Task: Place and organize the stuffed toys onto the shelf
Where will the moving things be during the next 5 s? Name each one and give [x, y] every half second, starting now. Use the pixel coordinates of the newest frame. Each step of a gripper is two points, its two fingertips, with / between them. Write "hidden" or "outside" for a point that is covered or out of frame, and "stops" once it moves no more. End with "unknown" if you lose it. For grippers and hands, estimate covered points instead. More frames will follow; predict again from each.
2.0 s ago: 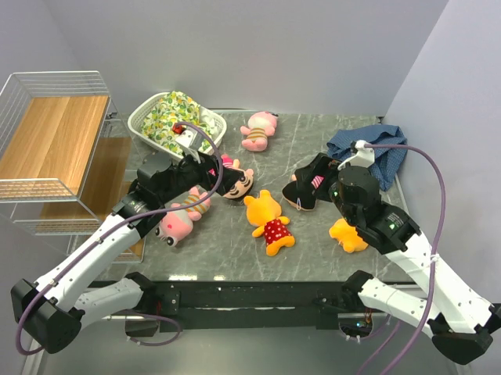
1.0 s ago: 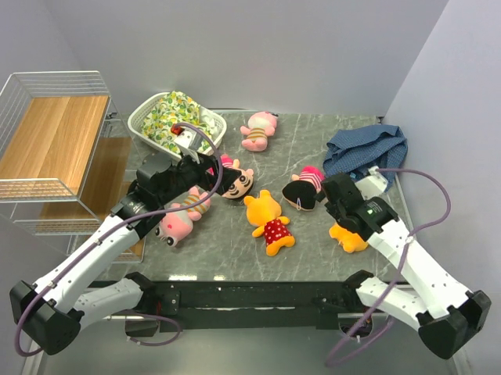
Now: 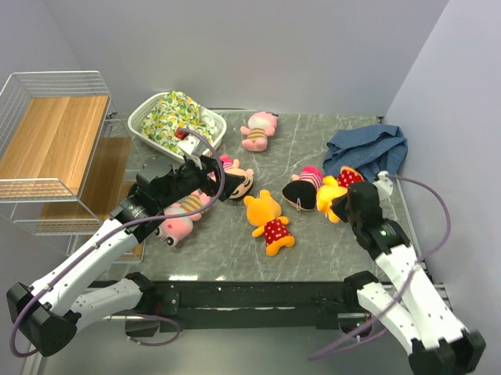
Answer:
yellow frog plush in red dotted dress: [339, 191] [306, 171] [279, 171] [270, 180] [273, 178] [272, 176] [271, 174] [276, 171] [279, 163] [276, 155] [271, 149]
robot's left gripper: [223, 163]/[243, 177] [231, 167]/[248, 187] [239, 165]/[251, 197] [256, 168]/[261, 199] [270, 177]/[270, 177] [265, 159]/[265, 159] [262, 171]/[262, 171] [259, 163]/[259, 163] [259, 160]/[260, 164] [229, 138]/[243, 166] [249, 168]/[252, 195]
robot's right gripper: [335, 201]/[335, 201] [309, 176]/[309, 176] [287, 176]/[287, 176] [280, 190]/[280, 190] [281, 171]/[292, 168] [291, 173]/[310, 149] [281, 180]/[292, 155] [278, 198]/[283, 171] [282, 170]/[282, 169] [285, 147]/[285, 147] [276, 149]/[275, 150]

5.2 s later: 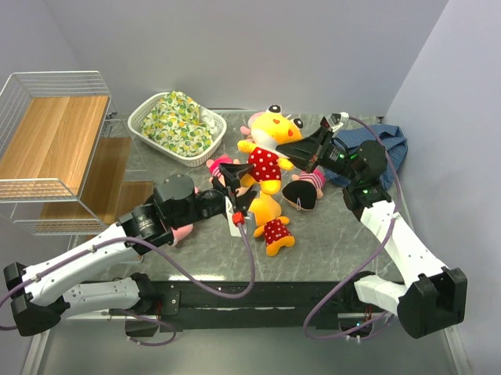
yellow frog plush in red dotted dress: [269, 146] [272, 146] [270, 145] [247, 123] [189, 80] [114, 64] [50, 83] [51, 95] [53, 100] stops
robot's left gripper: [254, 166]/[257, 192] [263, 169]/[265, 190] [266, 180]/[266, 180] [251, 154]/[251, 154] [213, 99]/[213, 99] [151, 71]/[151, 71] [82, 90]/[82, 90] [85, 109]/[87, 110] [77, 102]/[106, 113] [78, 82]/[119, 95] [168, 84]/[201, 103]
robot's right gripper: [277, 148]/[276, 149] [278, 147]/[277, 149] [278, 149]/[278, 150] [288, 146]/[289, 161] [292, 153]/[296, 165] [294, 153]/[299, 164] [294, 156]/[300, 167] [294, 158]/[301, 168] [294, 158]/[301, 168] [295, 160]/[302, 169] [308, 163]/[322, 176]

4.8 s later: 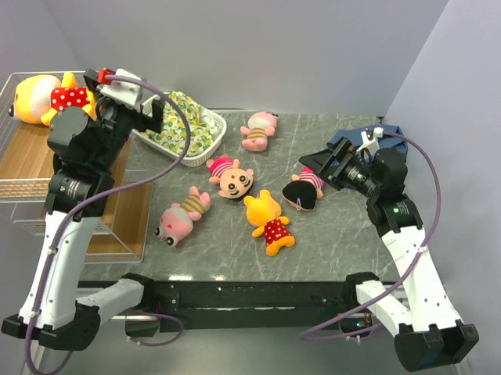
yellow frog plush in red dotted dress: [268, 222] [268, 222] [268, 222] [269, 191] [270, 133] [274, 128] [272, 133] [276, 138] [279, 138] [219, 99] [135, 73]
robot's left gripper: [128, 75]/[167, 94] [226, 135]/[250, 155] [232, 168]/[250, 188] [231, 167]/[247, 191] [234, 155]/[247, 183] [240, 152]/[249, 178] [260, 157]/[267, 178] [266, 152]/[274, 169] [273, 158]/[273, 158] [238, 117]/[238, 117] [167, 86]/[167, 86]
robot's right gripper: [302, 159]/[315, 170] [299, 193]/[314, 205] [264, 218]/[283, 219] [266, 211]/[266, 211] [278, 143]/[278, 143] [283, 138]/[283, 138] [281, 142]/[281, 142] [282, 147]/[282, 147] [286, 148]/[284, 150] [289, 152]/[277, 168] [285, 159]/[277, 174]

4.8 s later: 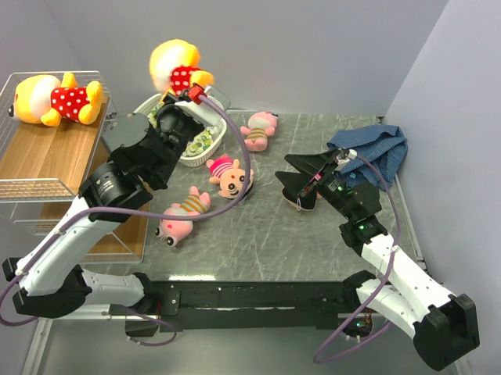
yellow frog plush in red dotted dress: [179, 70] [68, 78] [29, 99] [34, 125] [39, 141] [40, 145] stops
black-haired doll in pink stripes: [303, 188] [303, 188] [303, 188] [303, 188] [303, 188] [303, 188] [303, 188] [303, 188] [303, 188] [301, 188] [273, 178]
robot's left gripper: [195, 88]/[195, 88] [112, 81]/[112, 81] [64, 97]/[64, 97] [69, 128]/[69, 128] [77, 142]/[77, 142] [61, 145]/[84, 151] [66, 119]/[112, 133] [148, 93]/[187, 117] [237, 164]/[252, 191] [226, 165]/[246, 190] [234, 150]/[255, 169]
robot's right gripper: [287, 155]/[277, 171] [282, 164]/[277, 180] [284, 172]/[280, 186] [285, 175]/[283, 188] [284, 175]/[284, 188] [284, 174]/[285, 187] [286, 173]/[287, 186] [290, 168]/[300, 179] [299, 175]/[318, 190] [300, 195]/[305, 197] [280, 193]/[280, 193]

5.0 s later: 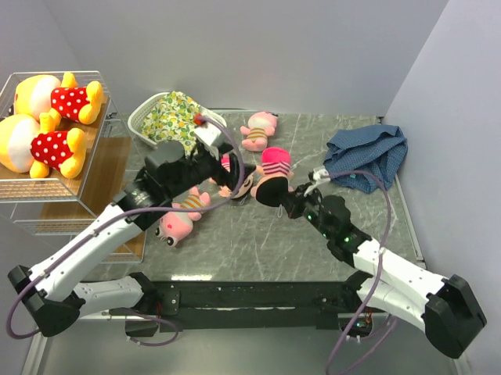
black-haired doll in pink stripes: [273, 178] [265, 184] [262, 197] [261, 197] [260, 195] [256, 191] [185, 147] [144, 144] [115, 151] [98, 152] [95, 153]
robot's left gripper: [234, 147]/[255, 166] [235, 143]/[254, 156] [254, 170]/[264, 178] [254, 179]/[263, 188] [256, 185]/[259, 189] [250, 173]/[250, 173] [200, 135]/[200, 135] [172, 135]/[172, 135] [139, 143]/[139, 143] [119, 142]/[119, 142] [113, 142]/[127, 149]
robot's right gripper: [280, 194]/[280, 194] [277, 201]/[277, 201] [275, 210]/[275, 210] [278, 206]/[278, 206] [279, 205]/[279, 205] [269, 211]/[288, 184] [275, 188]/[298, 169] [277, 186]/[301, 170] [279, 187]/[303, 170] [279, 191]/[302, 172] [284, 193]/[306, 174]

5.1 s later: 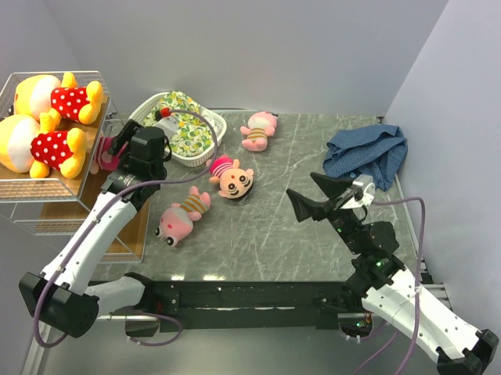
black-haired doll in pink stripes: [231, 177] [231, 177] [231, 177] [230, 178] [239, 197] [242, 220] [241, 220] [242, 221] [241, 225] [240, 233] [238, 213]
robot's left gripper: [114, 139]/[135, 149] [161, 122]/[192, 135] [199, 148]/[222, 162] [195, 145]/[220, 159] [199, 143]/[223, 144] [212, 153]/[237, 145] [217, 168]/[237, 150] [237, 192]/[249, 176] [241, 209]/[252, 194] [243, 217]/[249, 211] [248, 197]/[248, 197]
robot's right gripper: [287, 188]/[310, 172] [268, 174]/[290, 177] [247, 168]/[264, 165] [238, 177]/[250, 175] [255, 202]/[255, 202] [245, 226]/[256, 230] [260, 221]/[270, 222] [275, 225]/[284, 225] [281, 225]/[289, 224] [282, 224]/[290, 223] [285, 220]/[293, 220]

